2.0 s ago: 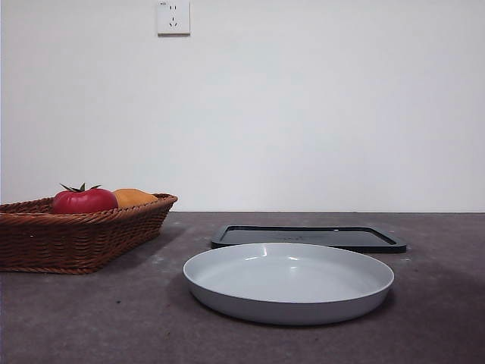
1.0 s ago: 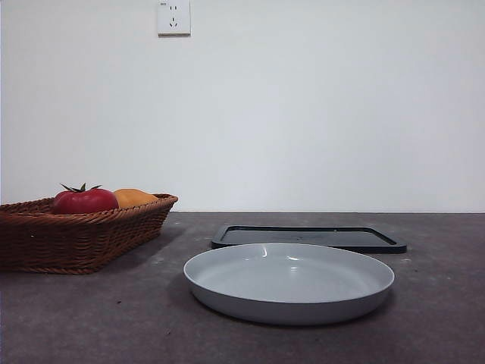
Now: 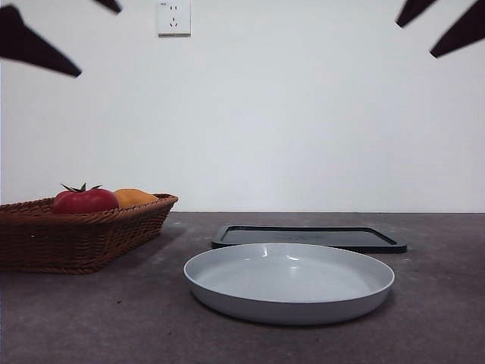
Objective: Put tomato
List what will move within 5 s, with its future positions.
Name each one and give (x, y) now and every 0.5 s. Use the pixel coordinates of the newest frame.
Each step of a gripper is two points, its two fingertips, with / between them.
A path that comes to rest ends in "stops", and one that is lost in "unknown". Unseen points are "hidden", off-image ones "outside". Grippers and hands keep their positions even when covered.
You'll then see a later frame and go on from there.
red tomato: (85, 214) (85, 214) (85, 214) (85, 214) (83, 214) (79, 167) (165, 113) (276, 160) (283, 225) (282, 251) (284, 251)
left gripper: (80, 74)/(120, 10) (72, 85)/(127, 1) (20, 101)/(90, 72) (57, 166)/(119, 157) (55, 223)/(117, 218) (57, 178)/(118, 179) (133, 122)/(211, 127) (241, 173)/(332, 178) (250, 228)/(335, 246) (248, 252)/(340, 279) (264, 215)/(346, 217)
right gripper: (399, 24)/(433, 55) (380, 9)/(446, 66) (379, 7)/(448, 67) (379, 7)/(448, 67) (379, 7)/(448, 67) (379, 7)/(448, 68) (386, 19)/(459, 71) (394, 27)/(468, 76) stops

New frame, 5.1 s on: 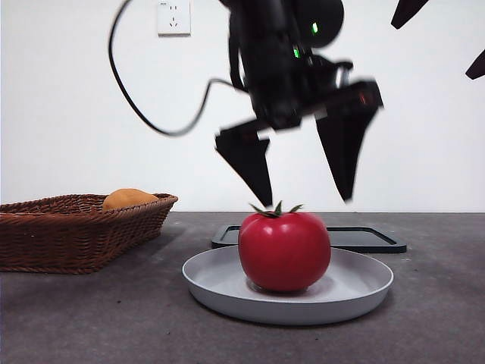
red tomato: (284, 251) (288, 252) (285, 251) (284, 251) (283, 251) (283, 251) (283, 209) (288, 187) (297, 217) stops
left gripper: (268, 206)/(347, 200) (203, 71)/(276, 29) (107, 62)/(168, 10) (33, 57)/(83, 0) outside outside outside outside outside outside outside
right gripper: (394, 27)/(468, 76) (389, 20)/(462, 74) (382, 25)/(455, 80) (354, 49)/(429, 104) (274, 132)/(355, 176) (237, 229)/(321, 244) (245, 211)/(318, 216) (259, 188)/(315, 191) (274, 197)/(325, 200) (285, 123)/(342, 128) (338, 55)/(406, 59)

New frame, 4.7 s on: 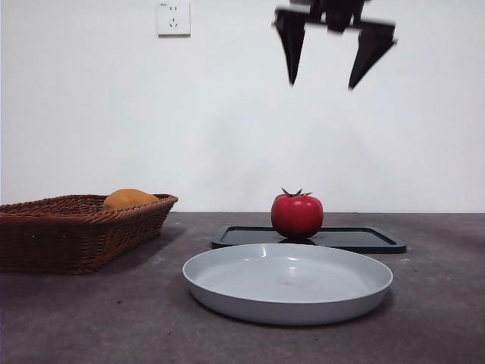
right gripper: (292, 84)/(351, 89) (366, 38)/(440, 41) outside outside outside outside outside outside outside outside outside

